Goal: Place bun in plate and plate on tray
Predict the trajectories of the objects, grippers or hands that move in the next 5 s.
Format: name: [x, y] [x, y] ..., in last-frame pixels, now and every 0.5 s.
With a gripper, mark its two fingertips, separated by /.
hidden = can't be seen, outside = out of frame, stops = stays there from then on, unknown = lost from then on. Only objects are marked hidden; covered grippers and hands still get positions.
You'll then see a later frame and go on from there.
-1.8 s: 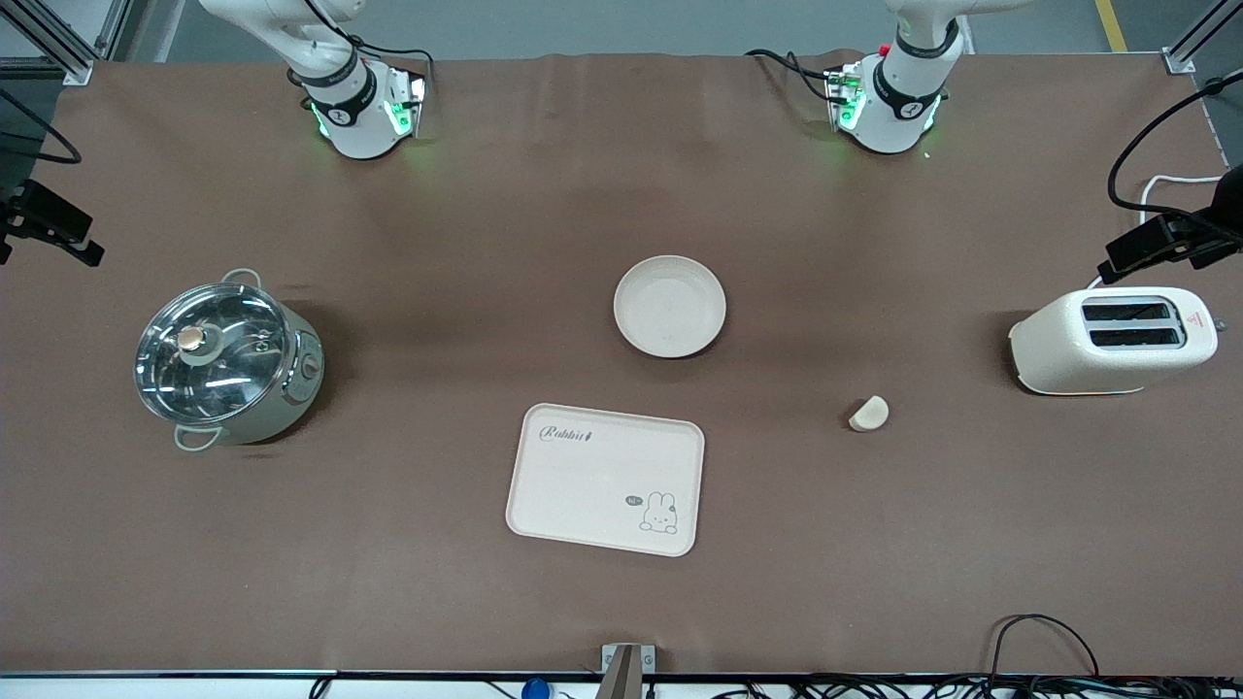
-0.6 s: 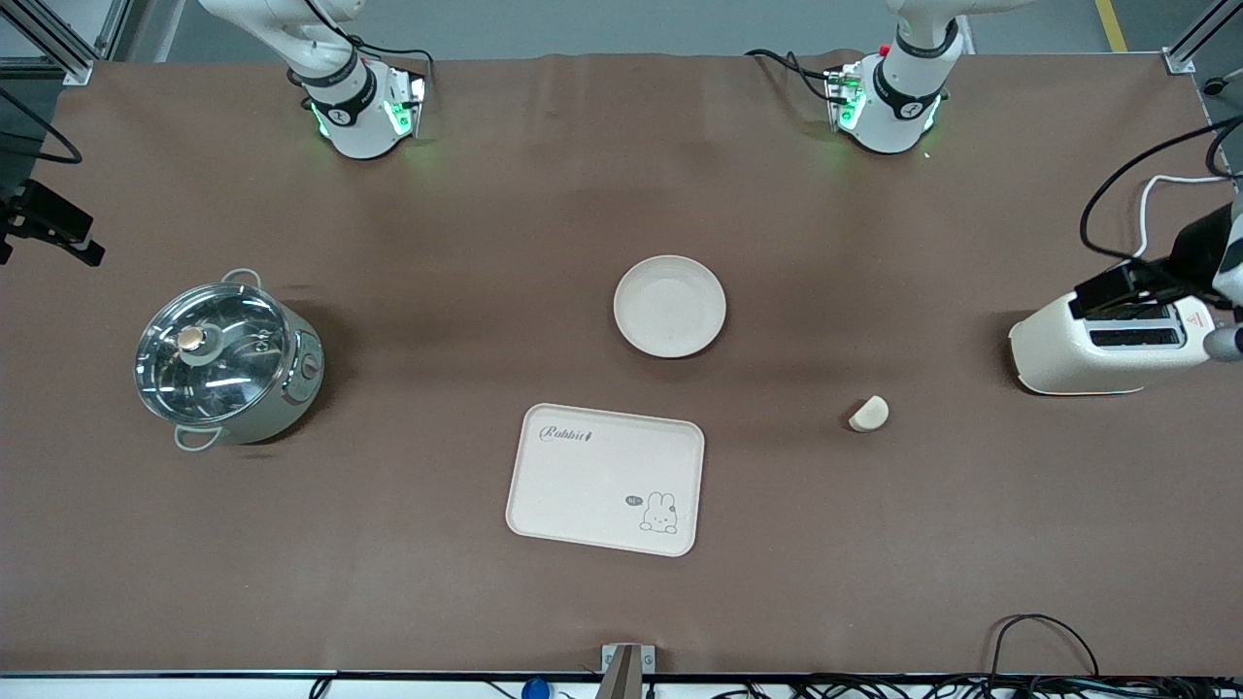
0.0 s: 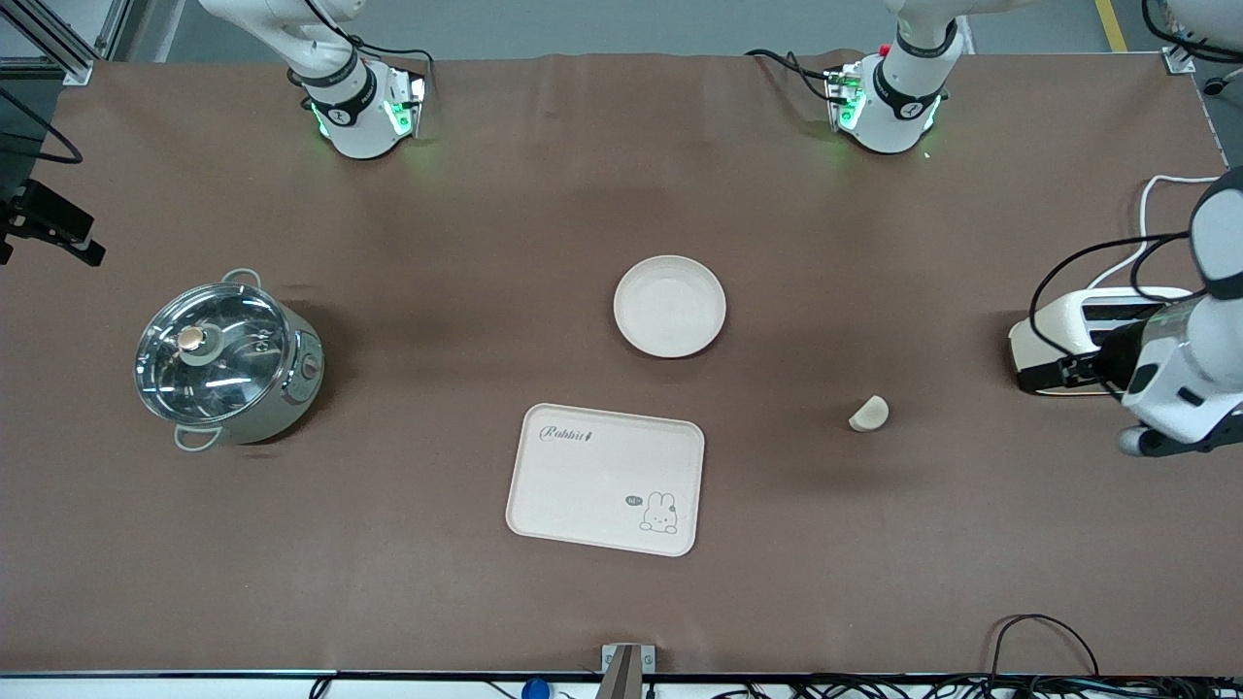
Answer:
robot's left gripper: [1022, 383]/[1088, 370] [928, 413]/[987, 395] [901, 444]/[954, 427] [876, 446]/[926, 431] [838, 435]/[885, 420] [840, 432]/[886, 417] [847, 431]/[874, 422] [858, 426]/[862, 425] [873, 414]/[877, 412] [774, 381]/[778, 379] [698, 367]/[702, 365]

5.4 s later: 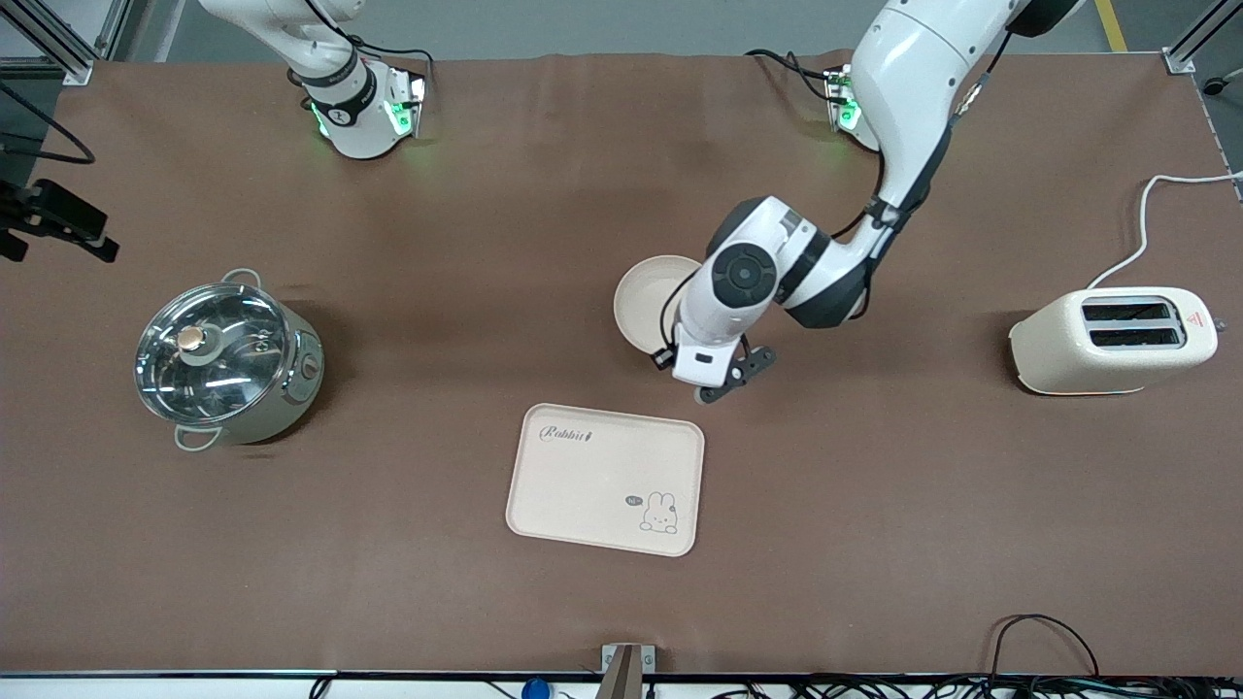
small white bun: hidden hidden hidden hidden hidden [668, 318] [671, 326] [670, 345] [639, 438] [630, 491] [636, 500]
round cream plate: [670, 305] [670, 305] [670, 305] [670, 305] [670, 305] [672, 307] [677, 312] [677, 327] [640, 408] [623, 457] [625, 469]
robot's left gripper: [676, 356]/[680, 354] [649, 327]/[653, 325] [663, 327]/[667, 325] [655, 328]/[672, 319] [682, 346]/[730, 325] [784, 352]/[839, 334] [889, 369]/[951, 344] [994, 355]/[1068, 341] [1063, 330]/[1142, 318] [1060, 302]/[1142, 292] [1081, 272]/[1167, 266]
robot's right gripper: [27, 254]/[112, 255] [95, 272]/[173, 268] [222, 270]/[282, 261] [430, 282]/[484, 282] [502, 294]/[550, 295] [576, 293]/[619, 294] [603, 308]/[629, 310] [632, 315]/[634, 315] [588, 405]/[590, 405] [569, 450]/[571, 451] [551, 468]/[569, 469]

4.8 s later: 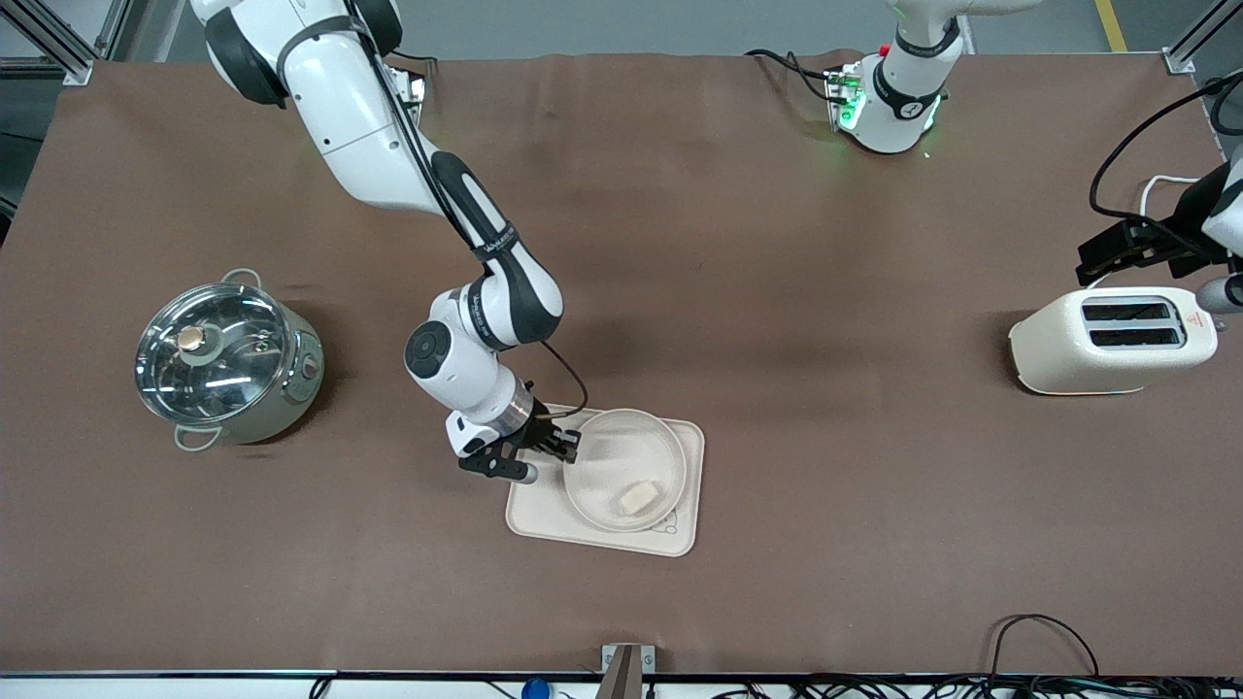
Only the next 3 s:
robot's left gripper: [1082, 279]/[1167, 272] [1052, 270]/[1136, 265] [1043, 273]/[1126, 267] stops
robot's right gripper: [568, 458]/[572, 458] [447, 501]/[492, 497] [295, 489]/[356, 487] [169, 393]/[244, 390] [107, 274]/[189, 271] [92, 243]/[174, 242] [56, 247]/[140, 249]

